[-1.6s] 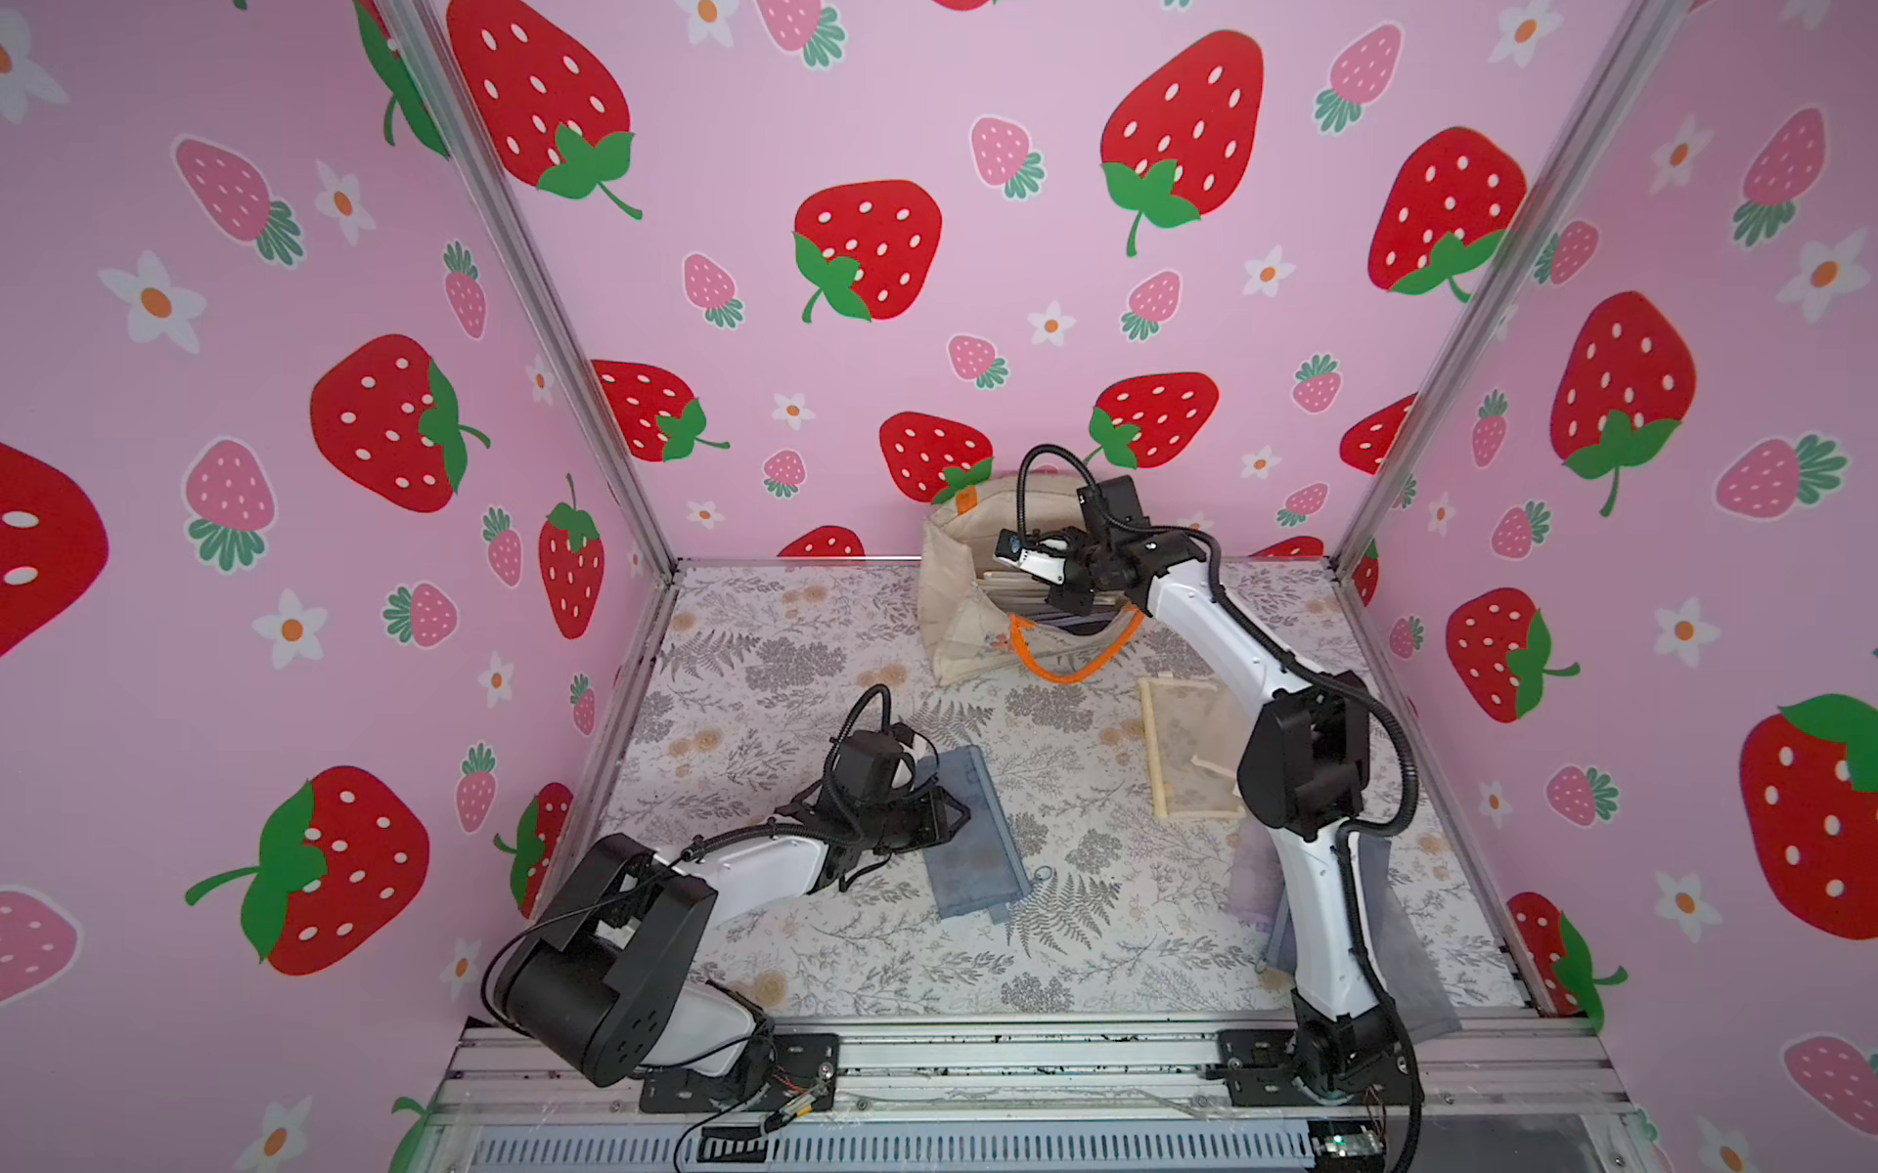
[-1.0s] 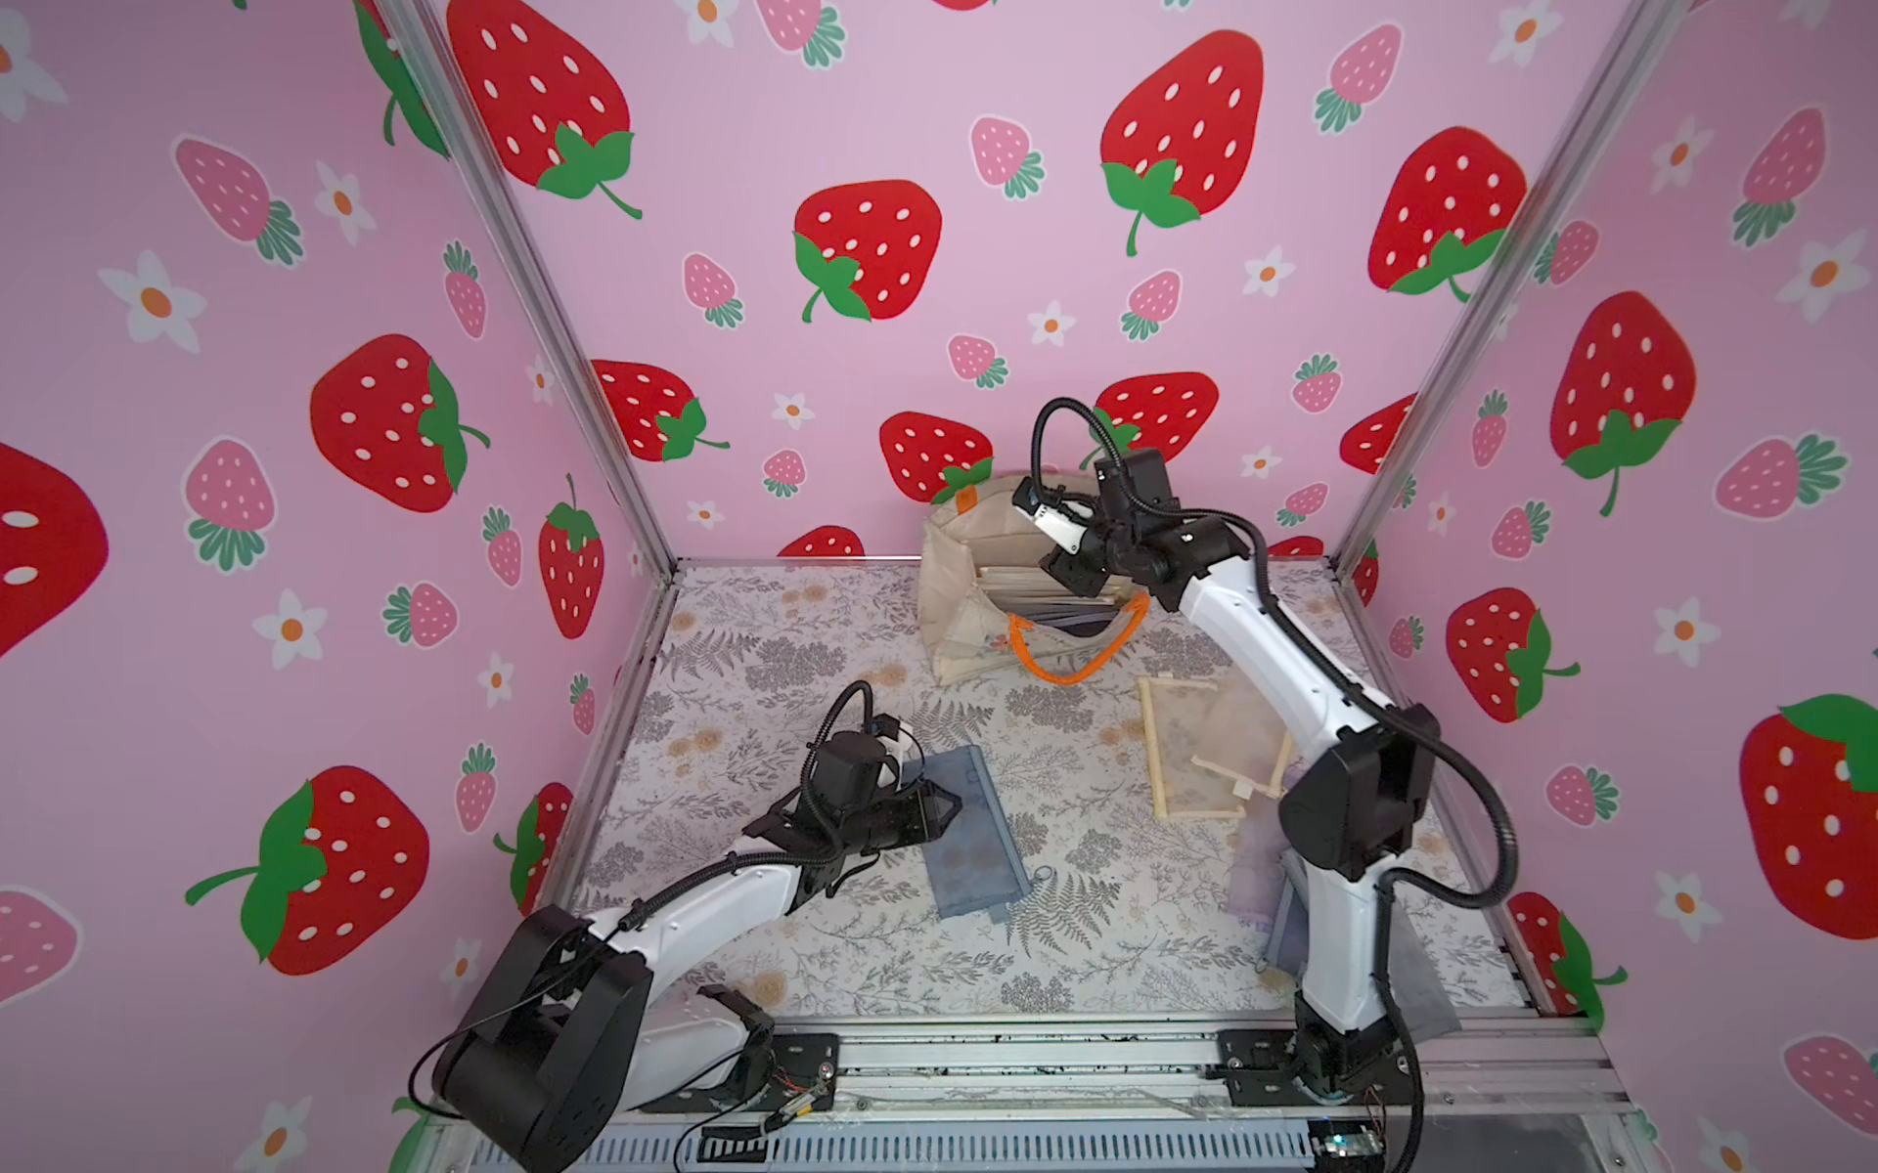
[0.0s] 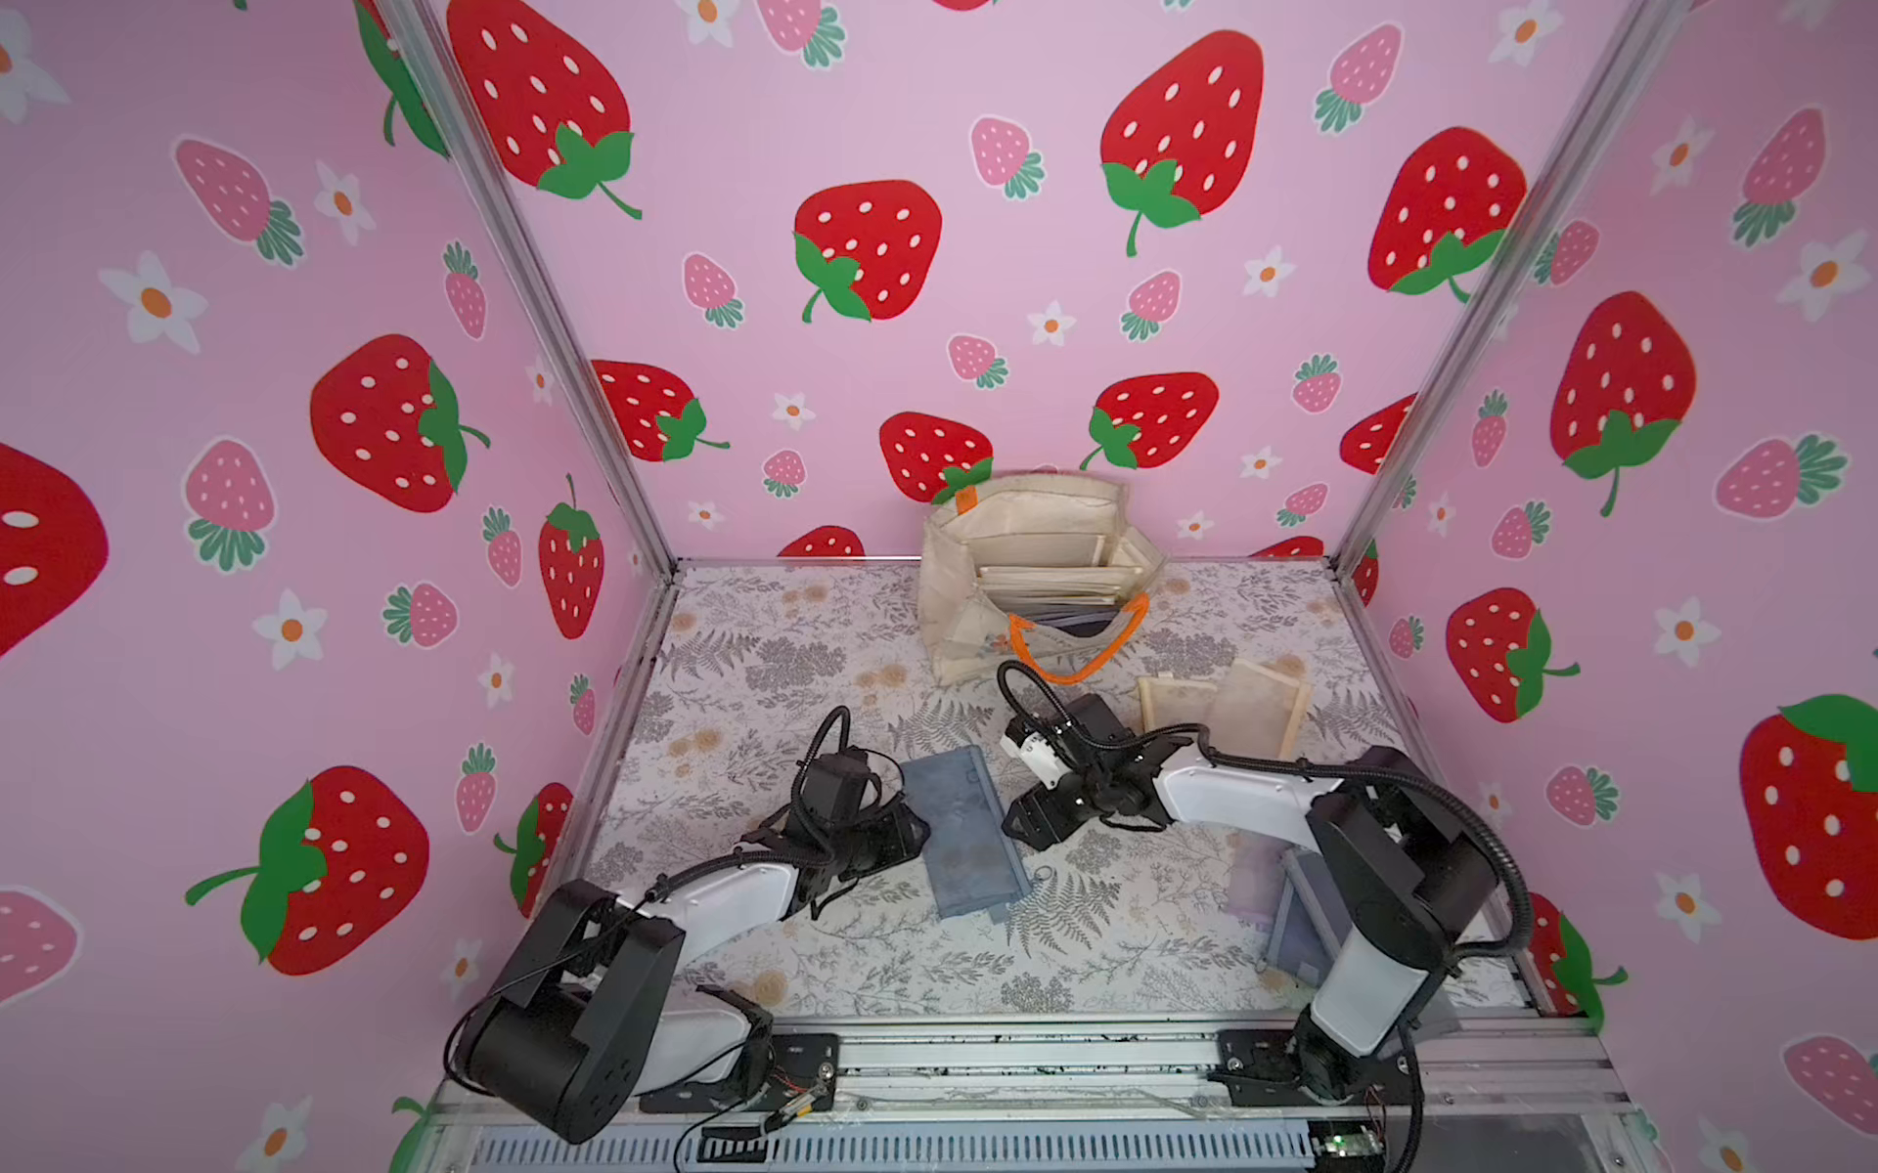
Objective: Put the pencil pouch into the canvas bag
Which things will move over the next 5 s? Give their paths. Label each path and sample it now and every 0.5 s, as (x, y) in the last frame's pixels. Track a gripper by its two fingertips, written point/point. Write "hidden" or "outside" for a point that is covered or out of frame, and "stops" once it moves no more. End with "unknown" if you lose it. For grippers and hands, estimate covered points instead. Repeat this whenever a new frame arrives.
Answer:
blue mesh pencil pouch: (965, 830) (964, 829) (963, 828) (960, 820) (953, 802) (956, 783) (966, 765) (975, 746) (1038, 571) (1037, 554) (1041, 552)
robot's left gripper: (900, 843)/(928, 832) (931, 827)/(952, 818) (940, 831)/(940, 830) (927, 808)/(927, 808) (924, 795)/(925, 795) (939, 790)/(940, 790) (940, 789)/(940, 790) (918, 790)/(937, 793) (902, 797)/(941, 797) stops
robot's right gripper: (1005, 829)/(1039, 803) (975, 821)/(1007, 800) (974, 827)/(1005, 808) (986, 793)/(1016, 773) (978, 770)/(1000, 753) (965, 778)/(982, 762) (969, 770)/(974, 763) (988, 752)/(989, 749) (1057, 543)/(1061, 539) (1044, 518)/(1046, 514) (1044, 540)/(1045, 536)

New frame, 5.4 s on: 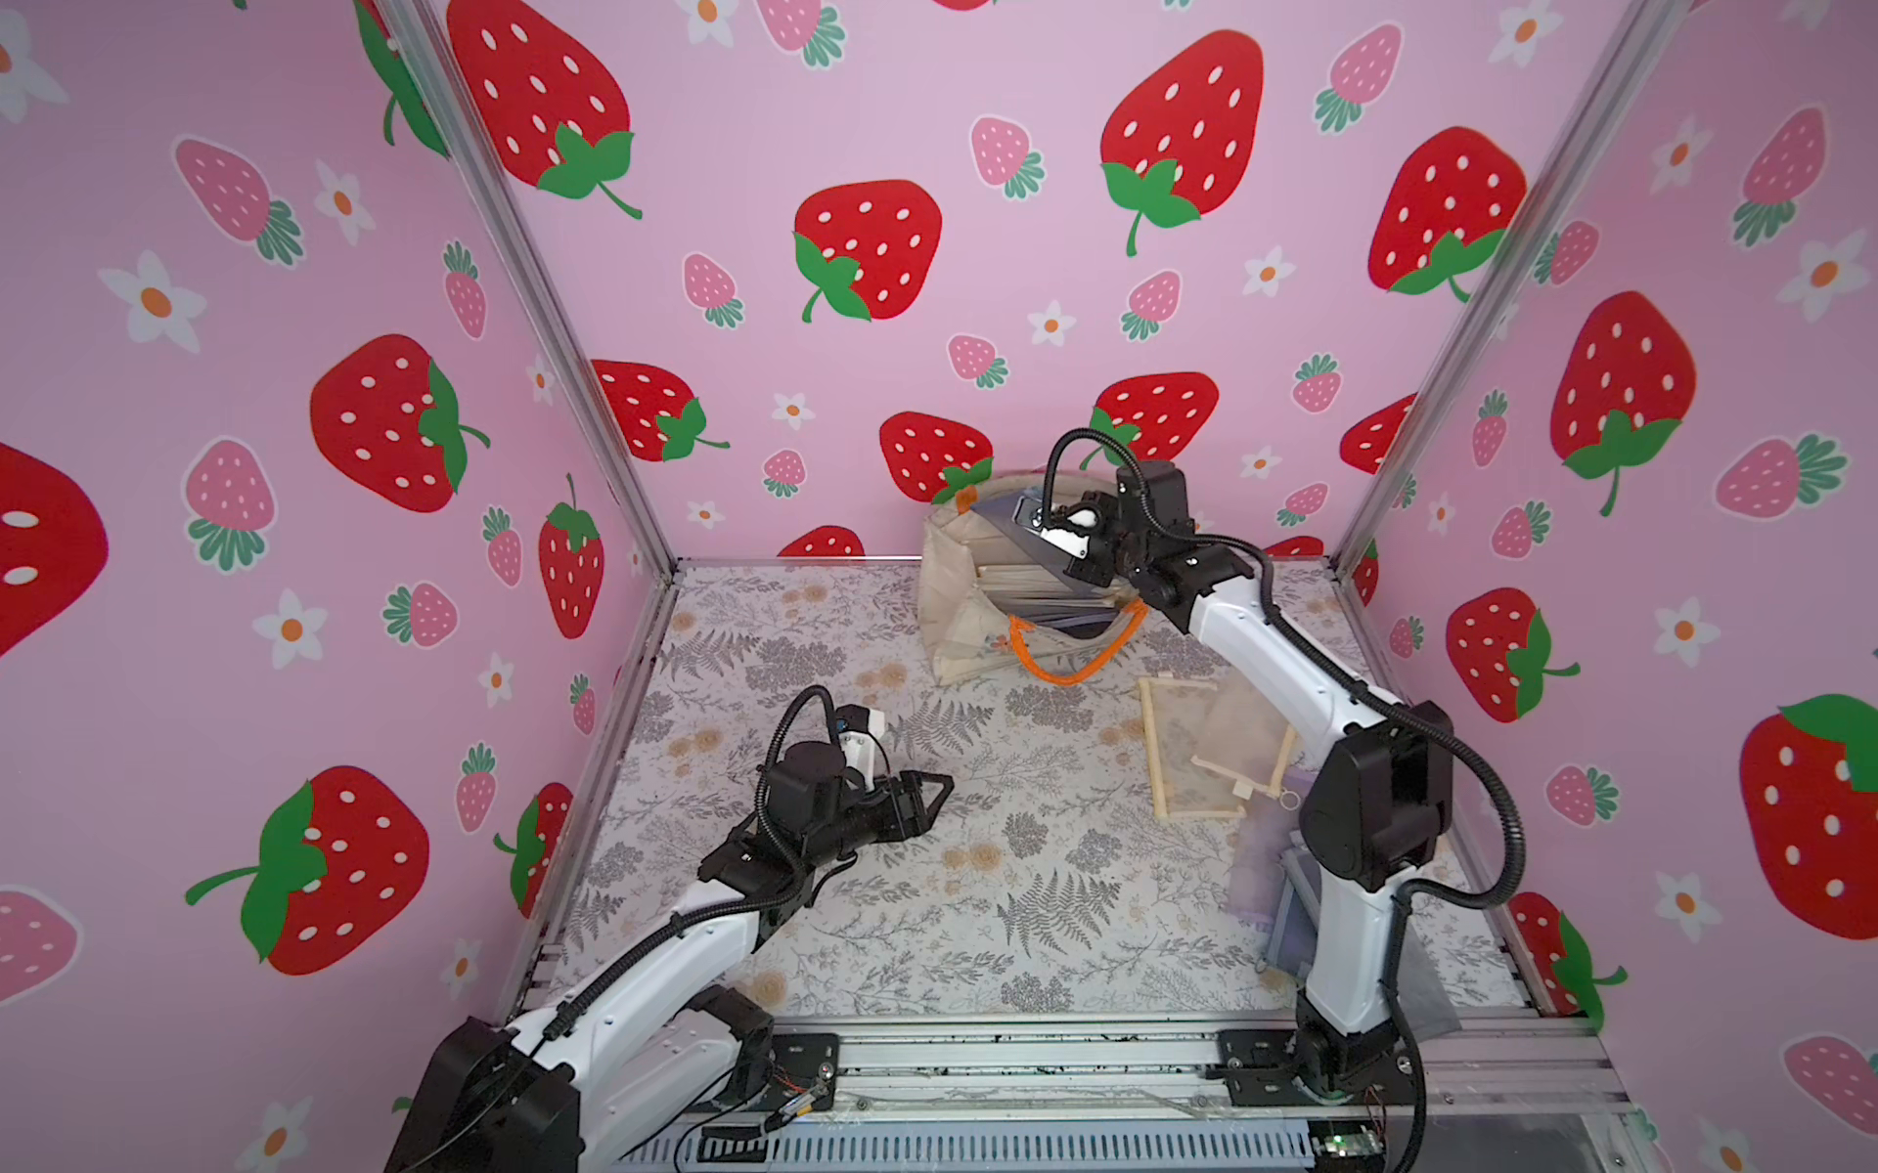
blue mesh pencil pouch: (1048, 543) (1048, 572) (1048, 575) (1048, 580) (1048, 586) (1046, 589) (1047, 592) (1050, 595) stops
robot's right gripper: (1055, 526)/(1057, 521) (1050, 572)/(1051, 567) (1054, 568)/(1055, 563) (1057, 597)/(1057, 593) (1043, 599)/(1045, 575) (1028, 590)/(1029, 585) (1017, 585)/(1018, 581) (1015, 611)/(1018, 592) (1046, 580)/(1066, 542) (1220, 744)/(1275, 739) (1268, 836)/(1316, 871)

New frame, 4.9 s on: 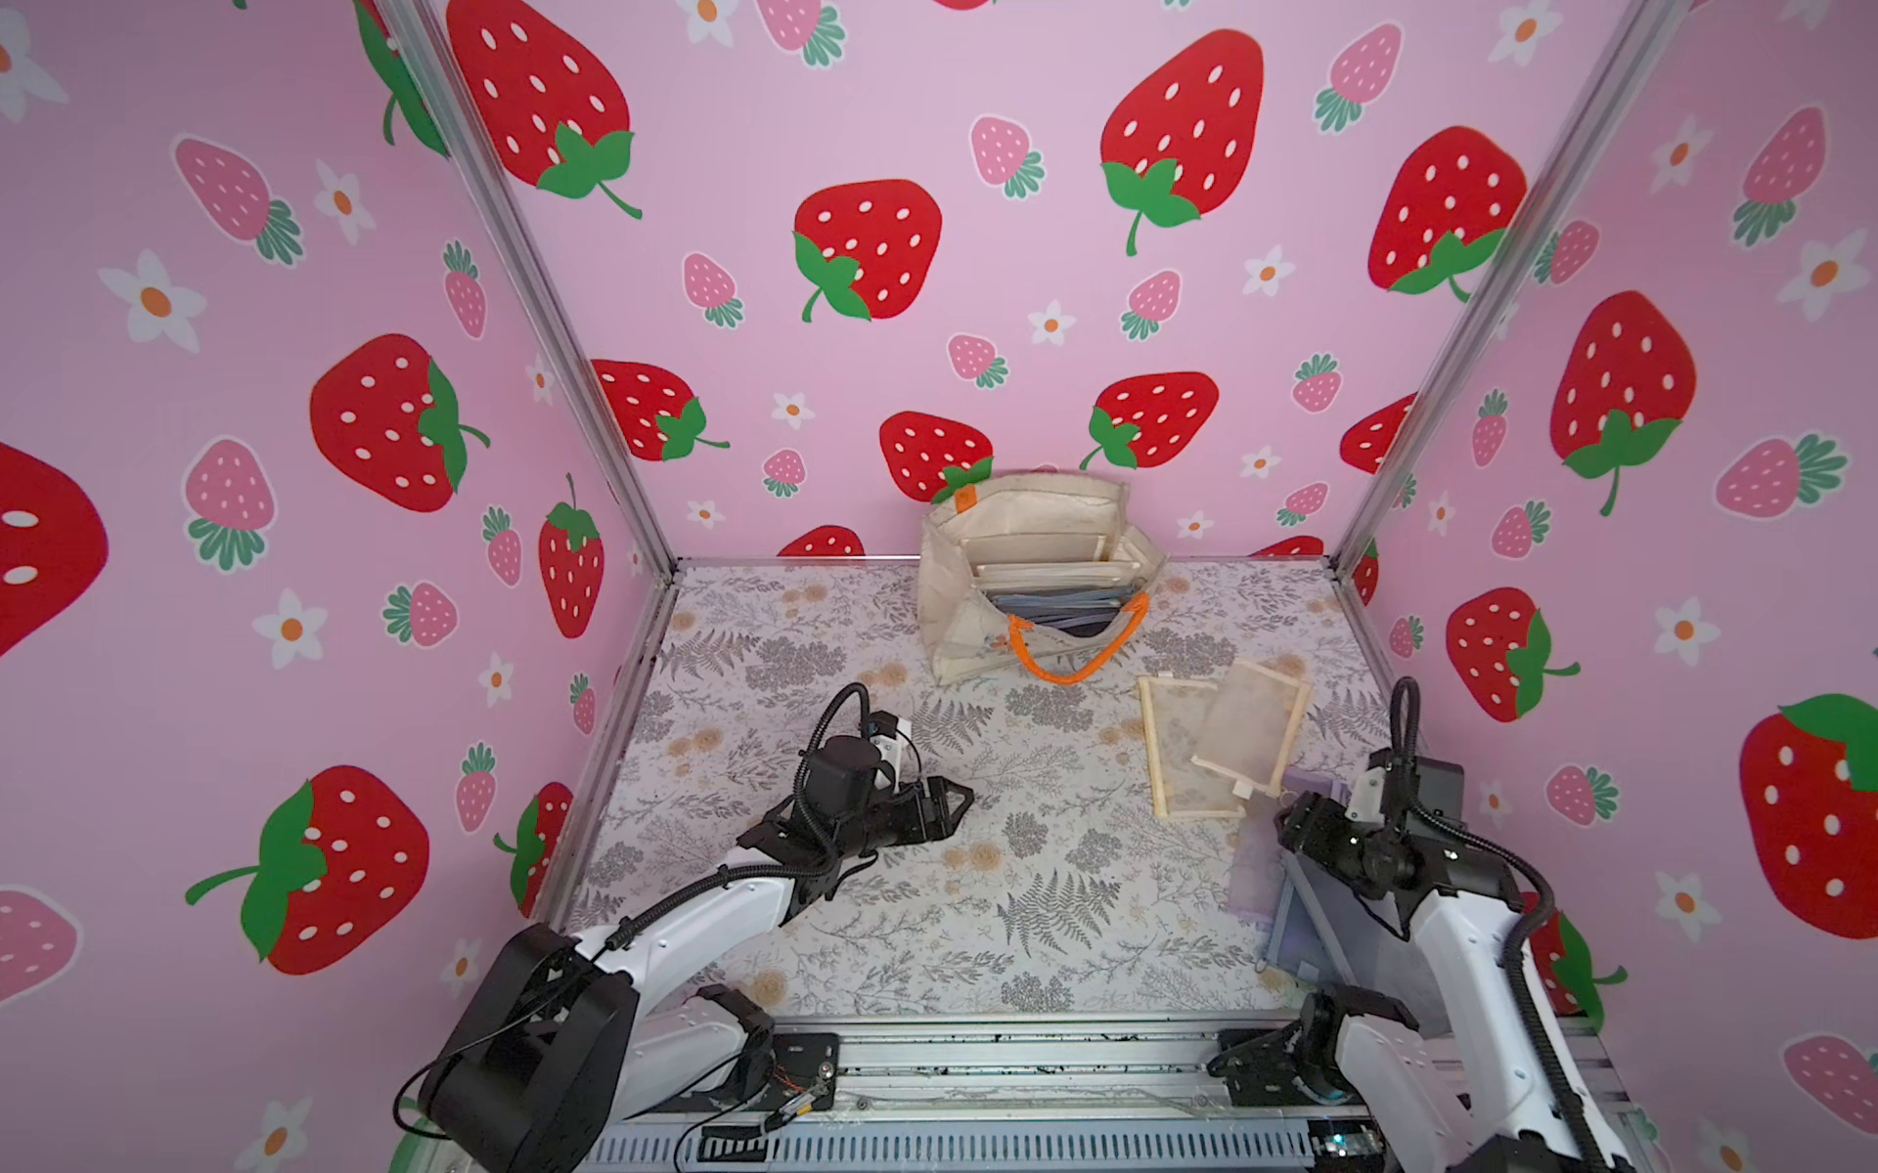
grey mesh pencil pouch: (1367, 938) (1292, 911) (1084, 867) (1045, 883) (1045, 883) (1046, 882) (1051, 880) (1062, 856) (1060, 846) (1058, 836) (1071, 799)
blue mesh pencil pouch: (1326, 903) (1261, 875) (1088, 828) (1051, 836) stops
purple mesh pencil pouch: (1288, 856) (1236, 831) (1100, 792) (1068, 798) stops
cream mesh pencil pouch: (1250, 724) (1238, 712) (1191, 691) (1159, 707) stops
cream mesh pencil pouch: (1194, 748) (1170, 741) (1082, 717) (1051, 704) stops
robot's left gripper: (927, 802)/(971, 797) (942, 793)/(982, 788) (914, 799)/(958, 792) (922, 826)/(954, 822) (974, 822)/(1008, 824) (1006, 835)/(1031, 838) (1029, 842)/(1044, 844) (1044, 824)/(1045, 825) (1039, 798)/(1040, 799) stops
robot's right gripper: (1276, 820)/(1326, 852) (1207, 805)/(1248, 837) (1038, 778)/(1077, 793) (1039, 806)/(1082, 808) (1088, 889)/(1134, 889) (1072, 874)/(1107, 873) (1068, 872)/(1100, 870) (1075, 843)/(1105, 833) (1074, 843)/(1105, 828) (1064, 812)/(1076, 802) (1076, 801)/(1078, 798)

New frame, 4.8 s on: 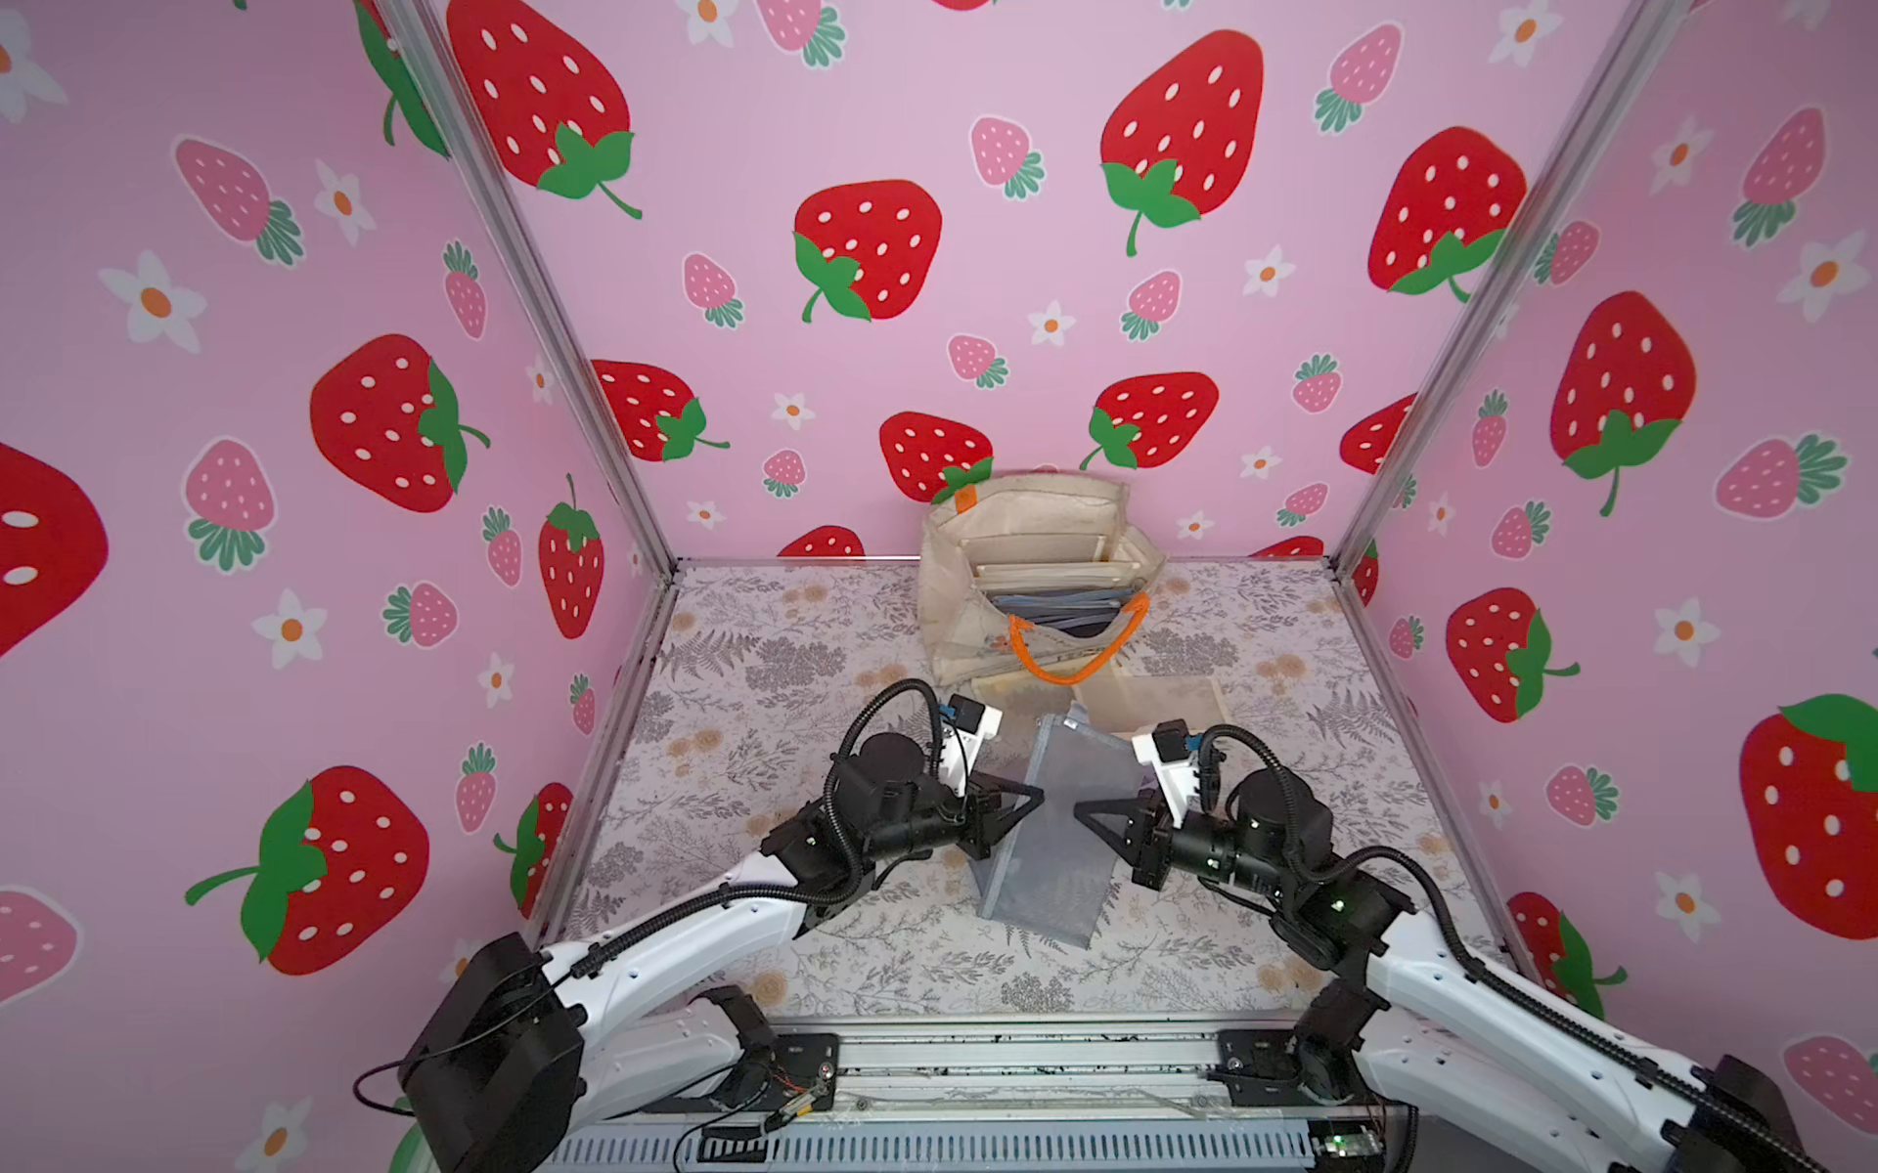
grey mesh pencil pouch: (1056, 830) (1093, 754) (1122, 608) (1097, 521) (1033, 537) (1034, 546) (1035, 555) stops
robot's left gripper: (1039, 794)/(1040, 795) (993, 796)/(1026, 807) (959, 808)/(1010, 816) (929, 815)/(988, 815) (918, 813)/(976, 808) (918, 809)/(974, 803) (913, 805)/(970, 799) (918, 802)/(977, 795) (926, 802)/(980, 796) (950, 797)/(1005, 791) (974, 820)/(1018, 818)
robot's right gripper: (1077, 807)/(1079, 805) (1095, 756)/(1097, 753) (1122, 623)/(1125, 620) (1102, 503)/(1105, 500) (1061, 517)/(1062, 513) (1052, 553)/(1061, 531) (1045, 558)/(1071, 512) (1083, 624)/(1139, 582) (1106, 801)/(1165, 775) (1087, 830)/(1142, 820) (1077, 829)/(1131, 823)

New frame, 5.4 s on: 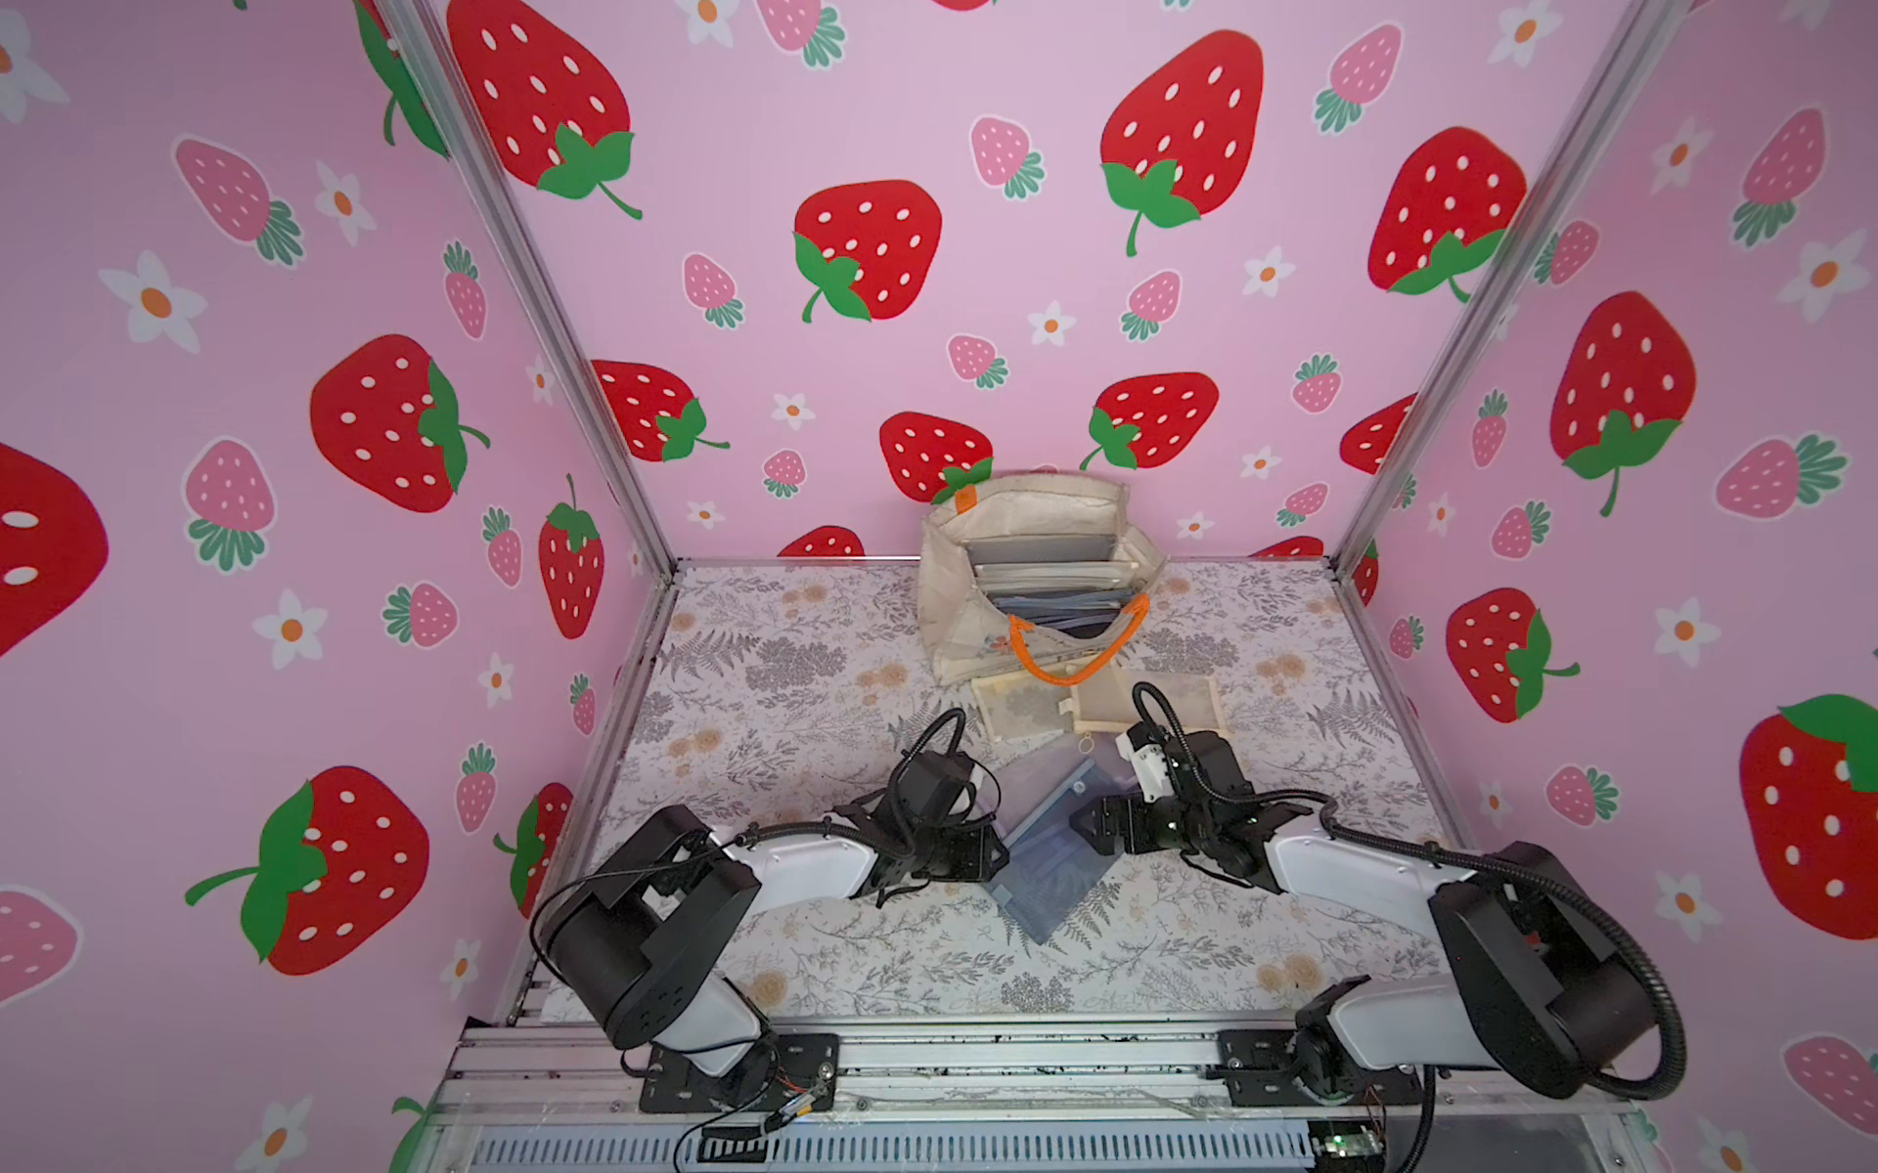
blue mesh pencil pouch: (1053, 850) (1046, 863) (1042, 865) (1042, 865) (1047, 874) (1045, 860) (1042, 818) (1042, 801) (1051, 801) (1051, 804) (1080, 698)
robot's left gripper: (984, 859)/(1008, 859) (958, 872)/(990, 873) (969, 793)/(1004, 794) (1005, 816)/(1036, 819) (1036, 826)/(1053, 828) (1041, 828)/(1043, 828) (1033, 763)/(1034, 763) (1027, 758)/(1029, 758) (1026, 752)/(1028, 753) (1024, 755)/(1026, 756) (959, 766)/(996, 772)
robot's right gripper: (1072, 820)/(1126, 815) (1081, 812)/(1135, 807) (1095, 821)/(1150, 818) (1097, 846)/(1148, 849) (1072, 824)/(1116, 827) (1080, 829)/(1127, 829) (1093, 808)/(1130, 786) (1066, 809)/(1090, 776) (1069, 794)/(1075, 783) (1071, 790)/(1073, 788) (1097, 702)/(1099, 699)

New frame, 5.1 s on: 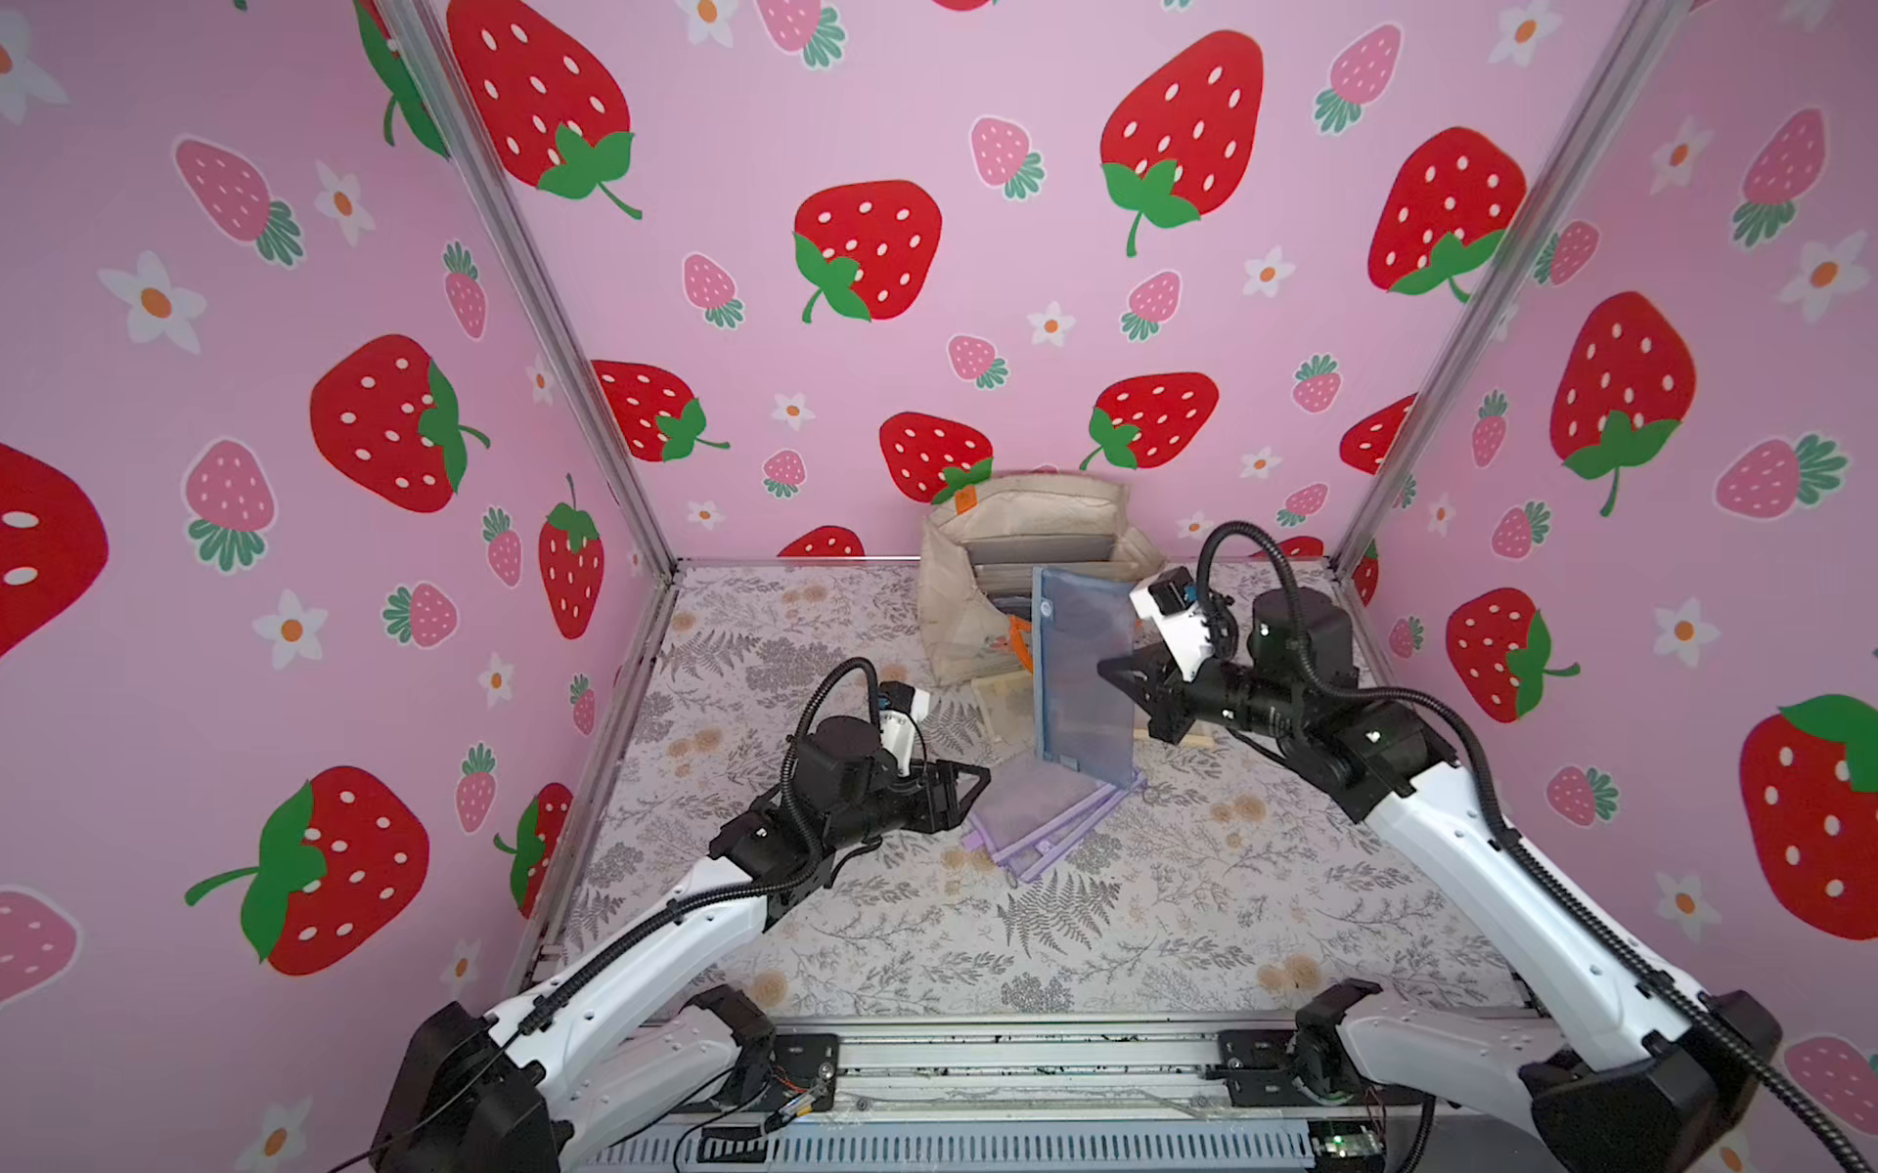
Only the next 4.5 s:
blue mesh pencil pouch: (1086, 677) (1099, 531) (1066, 547) (1043, 576) stops
robot's right gripper: (1102, 666)/(1104, 664) (1109, 506)/(1112, 503) (1069, 515)/(1071, 511) (1047, 558)/(1049, 554) (1041, 554)/(1042, 551) (1034, 585)/(1035, 582) (1028, 594)/(1039, 572) (1029, 571)/(1040, 555) (1025, 571)/(1027, 568) (1020, 588)/(1034, 568)

